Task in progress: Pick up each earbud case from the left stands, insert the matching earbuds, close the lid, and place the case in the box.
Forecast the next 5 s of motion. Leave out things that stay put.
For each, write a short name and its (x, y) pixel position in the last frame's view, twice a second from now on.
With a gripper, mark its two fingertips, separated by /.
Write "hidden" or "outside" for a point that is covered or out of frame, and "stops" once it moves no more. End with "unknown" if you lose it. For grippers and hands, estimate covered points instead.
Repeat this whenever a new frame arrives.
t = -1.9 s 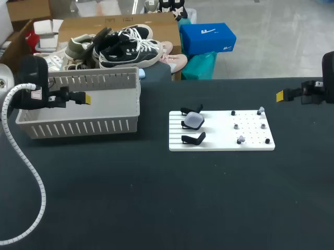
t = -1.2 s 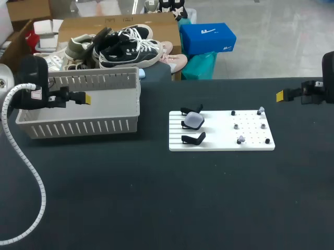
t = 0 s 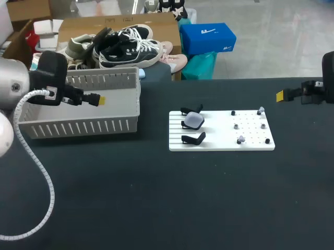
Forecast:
robot's left gripper: (81, 93)/(103, 101) (117, 84)/(129, 100) (146, 87)/(149, 107) (162, 95)/(167, 116) (172, 100)/(176, 120) (180, 103)/(182, 122) (186, 107)/(189, 126) (186, 111)/(190, 131) (187, 111)/(190, 130) (189, 115)/(191, 126) (190, 117)/(192, 125)

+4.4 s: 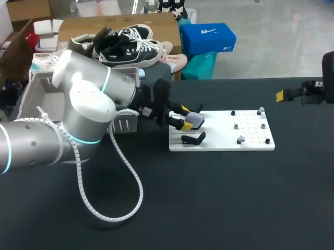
lavender earbud case: (194, 120) (194, 120) (194, 120) (194, 120) (195, 111) (196, 101) (201, 95) (210, 93) (214, 96) (216, 99) (212, 95)
robot's left gripper: (189, 114)/(191, 126) (190, 116)/(191, 125) (190, 117)/(192, 125) (191, 119)/(192, 124) (191, 114)/(192, 119) (191, 101)/(193, 106) (198, 95)/(199, 100) (207, 92)/(208, 98) (213, 96)/(214, 102) (214, 98)/(214, 104) (210, 98)/(210, 103)
robot's right gripper: (278, 98)/(301, 100) (278, 98)/(301, 100) (278, 98)/(301, 100) (278, 98)/(301, 100) (278, 98)/(301, 100) (278, 98)/(301, 100) (257, 102)/(279, 100) (232, 104)/(253, 101) (222, 101)/(241, 98) (221, 99)/(240, 97) (228, 94)/(246, 92)

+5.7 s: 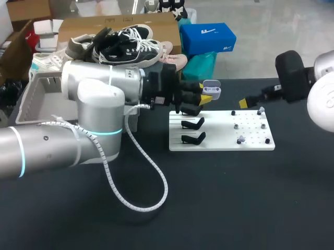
lavender earbud case: (211, 91) (213, 93) (215, 95) (214, 97) (211, 97) stops
robot's left gripper: (209, 91)/(210, 97) (211, 96)/(212, 102) (213, 94)/(213, 101) (214, 97)/(215, 104) (208, 97)/(209, 104) stops
robot's right gripper: (242, 104)/(261, 99) (247, 108)/(268, 102) (248, 110)/(270, 104) (247, 110)/(270, 105) (246, 110)/(269, 105) (253, 111)/(276, 104) (259, 113)/(282, 101) (257, 116)/(279, 104) (251, 115)/(273, 104) (255, 112)/(271, 106) (259, 111)/(270, 106)

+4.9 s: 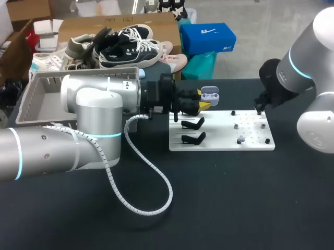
robot's right gripper: (259, 110)/(271, 106) (258, 112)/(269, 108) (258, 111)/(268, 108) (259, 111)/(266, 109) (258, 112)/(266, 110) (259, 112)/(264, 111) (260, 110)/(264, 109) (263, 111)/(267, 110) (265, 117)/(269, 115) (266, 118)/(271, 116) (272, 120)/(278, 119)

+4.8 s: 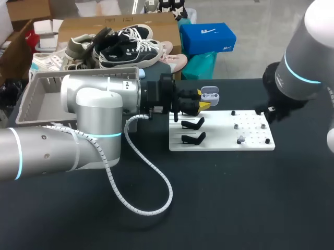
lavender earbud: hidden hidden (262, 107) (241, 95) (226, 84) (221, 85) (216, 85) (215, 89) (214, 90) (214, 92) (213, 93)
robot's right gripper: (271, 120)/(276, 118) (272, 119)/(278, 120) (258, 108)/(264, 110) (239, 96)/(244, 99) (224, 87)/(229, 90) (219, 87)/(224, 89) (215, 87)/(219, 89) (215, 89)/(219, 92) (213, 91)/(217, 93) stops

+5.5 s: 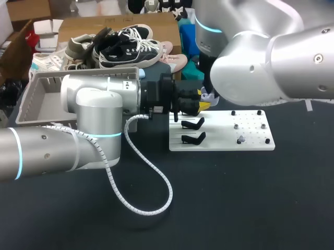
robot's right gripper: (212, 93)/(216, 96) (208, 93)/(217, 99) (214, 102)/(226, 108) (228, 124)/(240, 128) (232, 136)/(245, 139) (235, 138)/(249, 142) (237, 141)/(250, 146) (233, 140)/(246, 145) (234, 140)/(245, 145) (237, 141)/(247, 145) (240, 142)/(244, 144)

